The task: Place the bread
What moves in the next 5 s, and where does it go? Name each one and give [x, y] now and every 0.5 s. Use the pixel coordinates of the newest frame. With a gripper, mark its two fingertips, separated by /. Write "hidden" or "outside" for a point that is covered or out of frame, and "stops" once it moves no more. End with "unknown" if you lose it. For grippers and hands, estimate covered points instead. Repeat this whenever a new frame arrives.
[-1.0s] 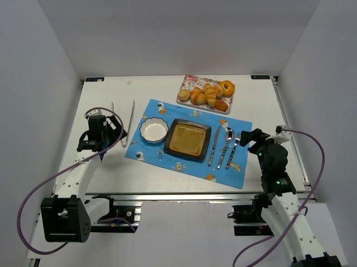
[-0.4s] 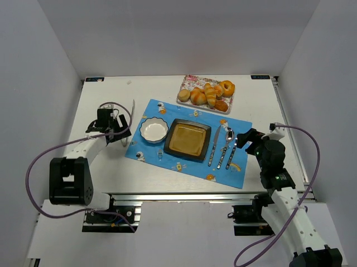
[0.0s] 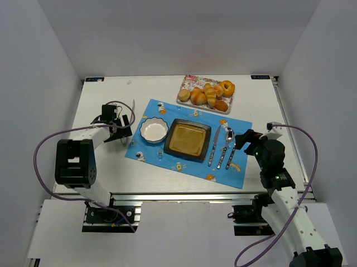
metal tongs: [123, 122] [124, 122] [122, 119] [123, 106] [180, 102] [196, 103] [199, 101] [201, 100] stops
robot's left gripper: [112, 139]/[129, 134] [115, 131]/[131, 128] [117, 126]/[127, 125] [116, 111]/[125, 109] [175, 106]/[183, 109] [193, 110]/[201, 112] [194, 106]/[204, 107] [196, 104]/[208, 104] [196, 102]/[208, 101] [199, 104]/[210, 103] [203, 105]/[208, 105]
robot's right gripper: [237, 136]/[253, 139] [236, 136]/[252, 139] [235, 136]/[251, 139] [236, 135]/[252, 137] [236, 136]/[253, 138] [240, 135]/[256, 138] [241, 135]/[257, 138] [241, 135]/[257, 138] [242, 134]/[258, 138] [244, 134]/[260, 138] [245, 134]/[261, 138]

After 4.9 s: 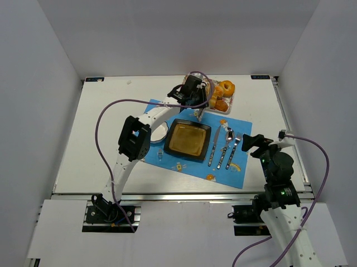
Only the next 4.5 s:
metal tongs: [205, 101] [200, 98] [176, 133] [172, 141] [170, 138] [170, 118] [140, 107] [124, 116] [120, 118] [119, 118]
striped croissant: [212, 96] [208, 95] [190, 127] [182, 135] [178, 138] stops
robot's left gripper: [203, 105]/[209, 105] [197, 102]/[202, 101] [172, 137]/[177, 137] [166, 149]/[172, 149] [163, 141]/[174, 140] [163, 119]/[175, 120] [133, 108]/[145, 108] [115, 118]/[127, 119] [106, 121]/[124, 118] [90, 128]/[105, 114]

